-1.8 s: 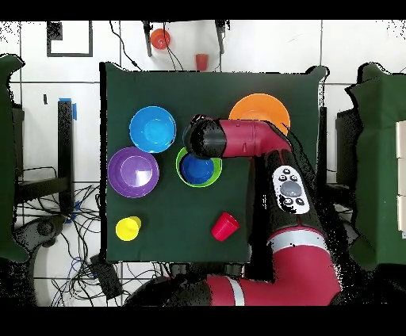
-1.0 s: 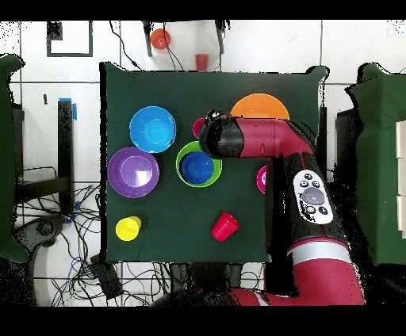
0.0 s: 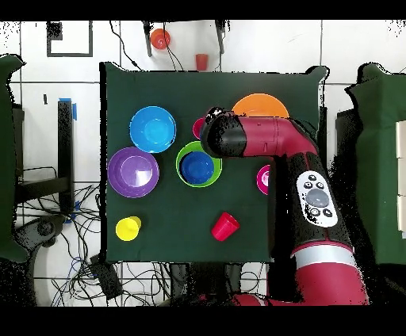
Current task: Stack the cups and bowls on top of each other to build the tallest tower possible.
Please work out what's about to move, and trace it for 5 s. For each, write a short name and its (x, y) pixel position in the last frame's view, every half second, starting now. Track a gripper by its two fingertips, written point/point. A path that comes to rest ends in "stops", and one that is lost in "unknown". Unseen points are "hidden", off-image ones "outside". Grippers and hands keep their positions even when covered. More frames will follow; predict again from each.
gripper: (221, 115)/(233, 121) (220, 115)/(232, 121) (211, 118)/(223, 124) (201, 121)/(213, 126) (199, 125)/(211, 130) (200, 124)/(211, 128) (201, 119)/(213, 124) (202, 120)/(213, 125) (205, 116)/(216, 121) (209, 111)/(220, 116) (210, 118)/(221, 122)

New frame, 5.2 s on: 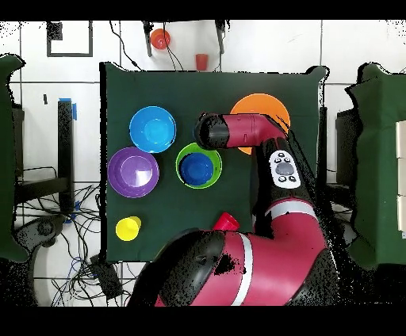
gripper: (210, 120)/(221, 125) (211, 122)/(222, 126) (212, 122)/(223, 126) (211, 123)/(222, 127) (201, 117)/(212, 122) (194, 112)/(204, 118) (193, 108)/(203, 114) (198, 111)/(198, 111) (196, 110)/(196, 110) (196, 107)/(200, 109) (193, 105)/(203, 110)

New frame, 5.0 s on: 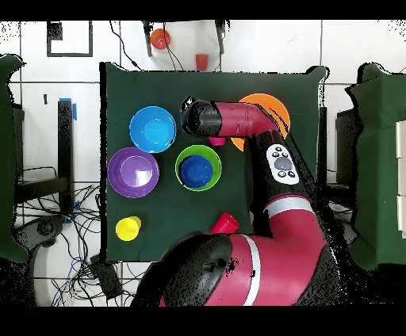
gripper: (193, 105)/(203, 110) (186, 91)/(198, 97) (176, 80)/(189, 85) (181, 82)/(194, 87) (191, 87)/(204, 92) (194, 93)/(206, 98) (193, 90)/(205, 96) (192, 91)/(204, 96) (190, 91)/(201, 96) (186, 91)/(197, 96) (177, 86)/(189, 91)

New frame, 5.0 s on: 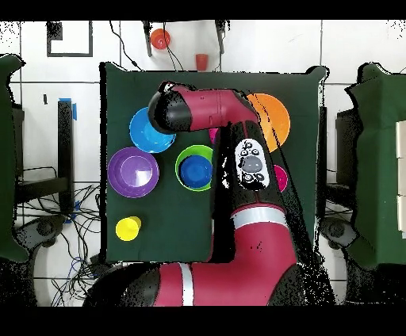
gripper: (177, 86)/(190, 91) (172, 84)/(185, 89) (173, 96)/(185, 99) (175, 107)/(187, 110) (177, 115)/(188, 118) (177, 114)/(189, 116) (177, 114)/(189, 116) (173, 113)/(184, 115) (160, 109)/(172, 111) stops

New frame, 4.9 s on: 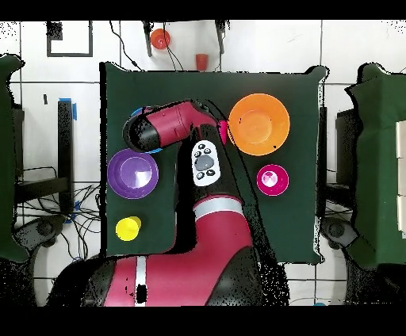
gripper: (160, 110)/(172, 111) (161, 113)/(173, 114) (164, 115)/(176, 117) (167, 125)/(179, 127) (168, 122)/(180, 124) (165, 121)/(177, 123) (162, 119)/(174, 121) stops

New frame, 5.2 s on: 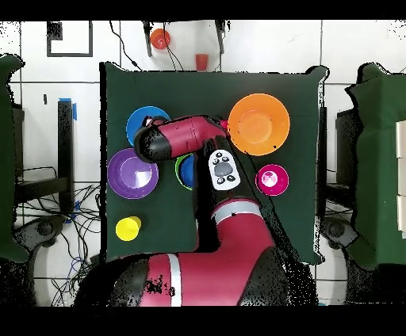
light blue bowl: (149, 129) (149, 129) (149, 129) (152, 129) (156, 128) stops
gripper: (158, 119)/(170, 121) (152, 120)/(164, 122) (154, 125)/(166, 126) (153, 129)/(165, 130) (155, 129)/(166, 130) (158, 129)/(169, 130) (159, 126)/(170, 127) (161, 116)/(173, 117) (160, 109)/(173, 111) (160, 112)/(173, 113) (171, 109)/(183, 110)

